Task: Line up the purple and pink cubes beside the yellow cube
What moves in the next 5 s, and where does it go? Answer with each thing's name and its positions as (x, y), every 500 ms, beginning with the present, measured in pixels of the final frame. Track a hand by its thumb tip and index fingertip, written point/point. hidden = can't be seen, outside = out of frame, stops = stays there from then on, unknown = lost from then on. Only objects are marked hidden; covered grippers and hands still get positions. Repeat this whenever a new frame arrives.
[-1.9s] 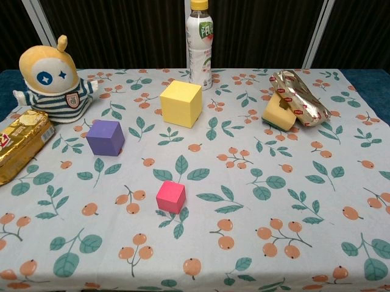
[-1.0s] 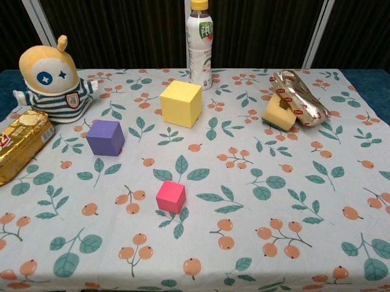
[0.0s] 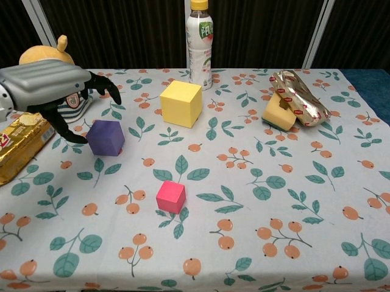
purple cube: (105, 138) (105, 138) (117, 137) (148, 134) (161, 130) (160, 129) (161, 130) (161, 131) (162, 129) (164, 128) (165, 127)
silver and black robot hand: (85, 141)/(119, 102) (87, 147)/(114, 115) (101, 147)/(122, 118) (132, 143)/(152, 117) (146, 137)/(165, 113) (143, 136)/(164, 111) (146, 131)/(184, 80) (156, 135)/(202, 82) (161, 137)/(209, 86) (167, 136)/(214, 86) (160, 135)/(206, 86)

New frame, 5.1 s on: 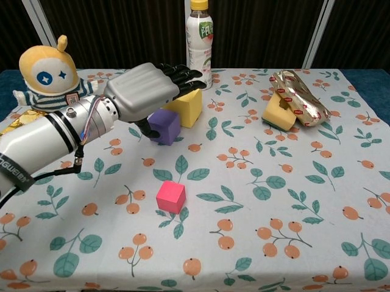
pink cube: (171, 196) (171, 196) (171, 196) (171, 196) (171, 196) (171, 196) (171, 196) (171, 197) (172, 193) (164, 163) (155, 137)
silver and black robot hand: (158, 135)/(205, 86) (161, 131)/(206, 82) (161, 128)/(205, 80) (162, 128)/(205, 80) (161, 129)/(204, 80) (151, 159)/(192, 121) (138, 207)/(183, 172) (152, 211)/(182, 182) (158, 201)/(178, 179) (149, 169)/(171, 150) (141, 143)/(160, 126)

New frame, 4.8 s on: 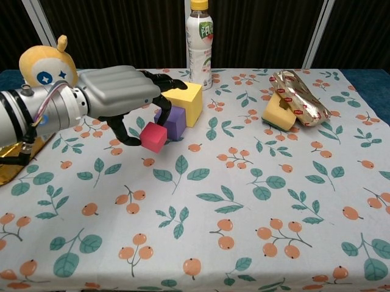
pink cube: (154, 137) (157, 139) (157, 140) (158, 142) (158, 142) (159, 141) (160, 140) (162, 138) (164, 136) stops
silver and black robot hand: (140, 142)/(160, 125) (144, 144)/(162, 127) (147, 142)/(174, 115) (148, 141)/(185, 101) (147, 146)/(196, 94) (156, 148)/(205, 100) (160, 147)/(207, 98) (164, 145)/(209, 94) (167, 143)/(210, 92) (166, 144)/(210, 92) (142, 128)/(179, 60)

